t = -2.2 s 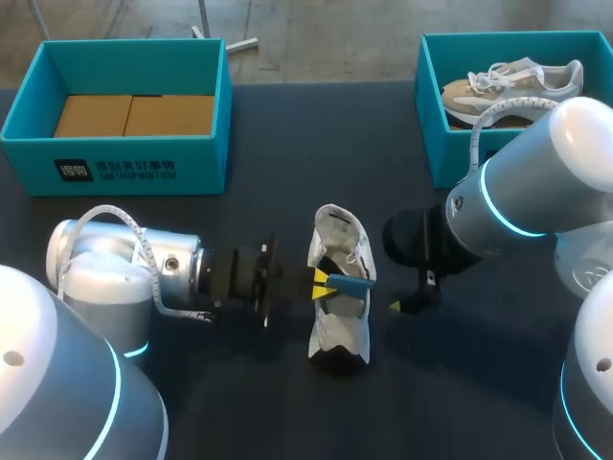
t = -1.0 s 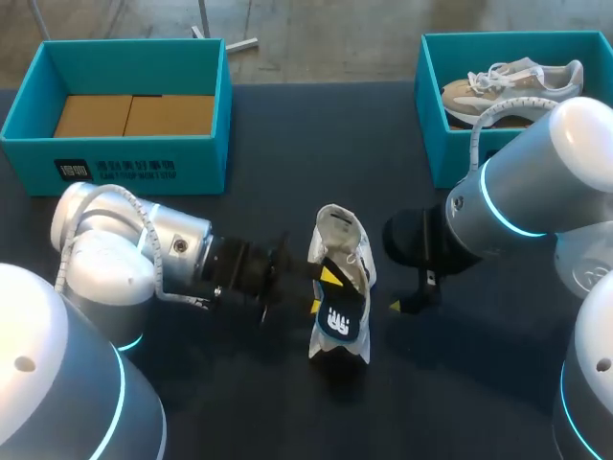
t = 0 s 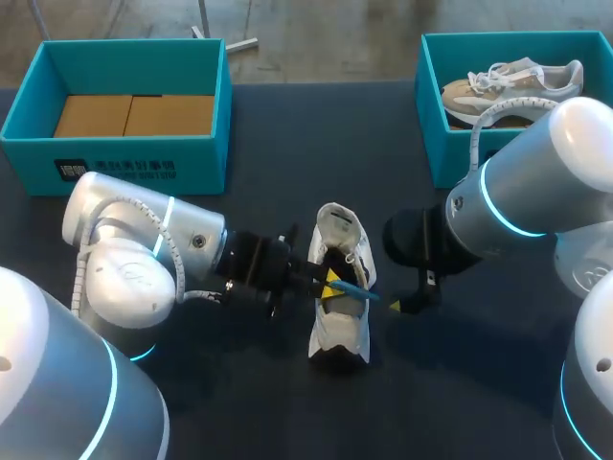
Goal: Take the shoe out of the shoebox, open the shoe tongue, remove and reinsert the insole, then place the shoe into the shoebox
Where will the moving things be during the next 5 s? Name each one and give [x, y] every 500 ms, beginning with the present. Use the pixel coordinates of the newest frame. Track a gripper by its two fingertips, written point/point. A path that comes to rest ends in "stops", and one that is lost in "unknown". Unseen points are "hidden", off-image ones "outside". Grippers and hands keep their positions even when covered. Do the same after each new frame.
robot's left gripper: [343, 288]/[342, 291] [349, 293]/[344, 309] [341, 295]/[341, 298] [354, 280]/[348, 302] [347, 301]/[346, 305] [351, 288]/[350, 292] [354, 287]/[348, 307] [346, 297]/[345, 301] [356, 279]/[351, 299] [350, 302]/[349, 306] [356, 292]/[353, 301]

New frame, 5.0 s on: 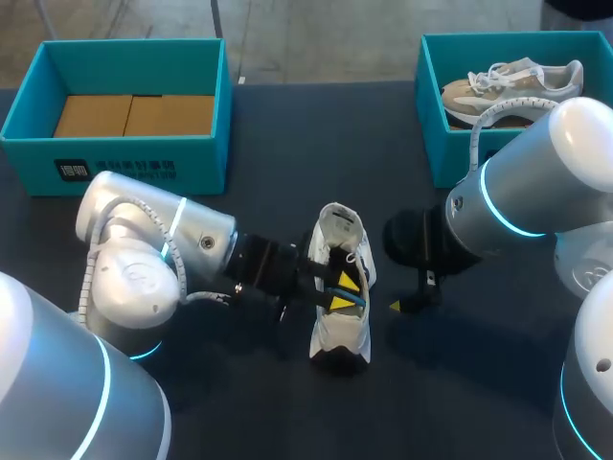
robot's left gripper: [356, 292]/[353, 301] [350, 268]/[337, 308] [331, 299]/[330, 300] [318, 300]/[318, 301] [311, 289]/[311, 289] [318, 285]/[317, 285] [318, 283]/[317, 283] [319, 279]/[318, 279] [316, 275]/[315, 275] [322, 273]/[321, 272] [333, 279]/[332, 279]
robot's right gripper: [396, 305]/[395, 254] [396, 305]/[395, 254] [396, 305]/[395, 254] [396, 305]/[395, 254] [396, 305]/[395, 254] [396, 305]/[395, 254] [396, 305]/[395, 254] [415, 289]/[416, 241] [465, 272]/[462, 225] [508, 260]/[502, 211] [537, 252]/[535, 200]

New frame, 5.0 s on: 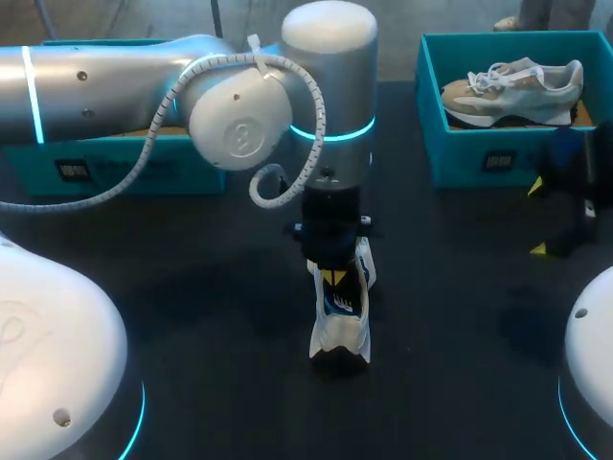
robot's left gripper: [333, 279]/[332, 279] [338, 281]/[337, 281] [335, 295]/[334, 295] [339, 311]/[338, 311] [334, 316]/[333, 316] [341, 318]/[340, 318] [342, 320]/[341, 320] [343, 306]/[342, 306] [333, 267]/[332, 267] [352, 269]/[324, 268] [361, 269]/[310, 267]

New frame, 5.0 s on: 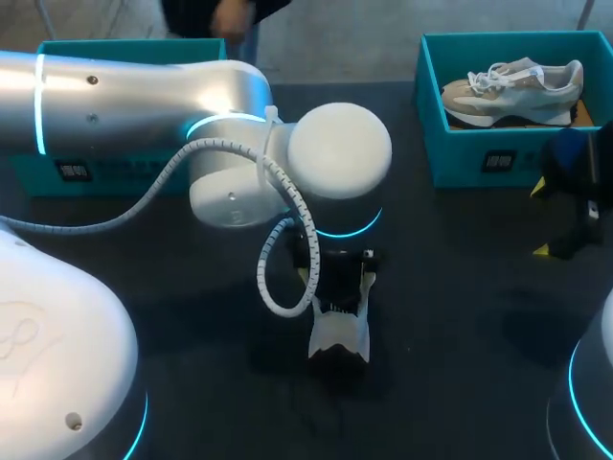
robot's left gripper: [361, 269]/[310, 267] [360, 249]/[308, 247] [351, 208]/[303, 206] [342, 210]/[330, 209] [353, 240]/[329, 236] [356, 272]/[331, 268] [350, 251]/[335, 249] [347, 278]/[335, 277] [341, 279]/[327, 279] [351, 272]/[332, 281] [354, 253]/[309, 284]

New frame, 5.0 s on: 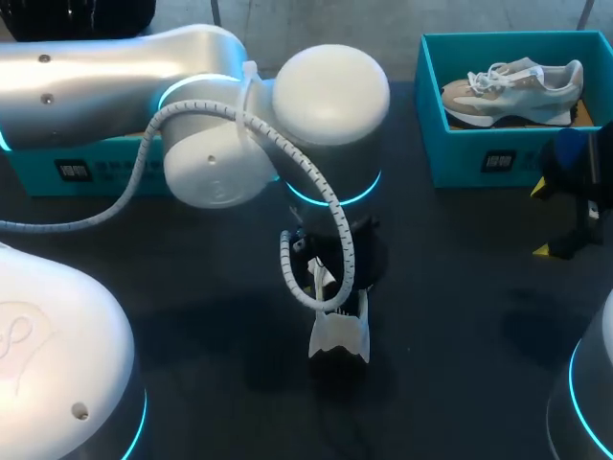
white and navy sneaker: [341, 285] [341, 285] [341, 285] [341, 285] [341, 285] [341, 285] [341, 285] [339, 279] [334, 266] [316, 230] [302, 196]
robot's left gripper: [354, 253]/[309, 284] [353, 253]/[312, 290] [325, 258]/[304, 310] [334, 271]/[327, 326] [351, 300]/[348, 354] [342, 319]/[342, 372] [338, 330]/[337, 374] [344, 348]/[343, 359] [331, 342]/[328, 352] [300, 303]/[297, 314] [282, 267]/[278, 278]

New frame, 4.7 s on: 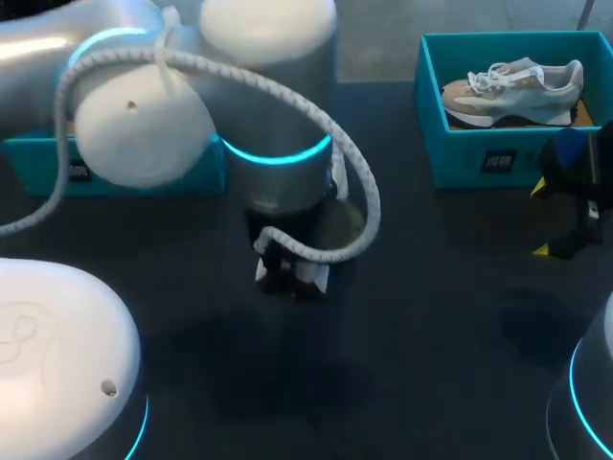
white and navy sneaker: [306, 209] [299, 188] [279, 175] [223, 174] [162, 158] [122, 138] [86, 116] [50, 94] [41, 75] [32, 56] [31, 48]
robot's left gripper: [290, 281]/[287, 292] [280, 266]/[276, 278] [261, 258]/[257, 269] [207, 256]/[204, 267] [142, 233]/[139, 244] [104, 216]/[101, 226] [71, 186]/[66, 196] [28, 159]/[24, 168] [6, 139]/[3, 147] [21, 112]/[19, 119] [22, 109]/[19, 116]

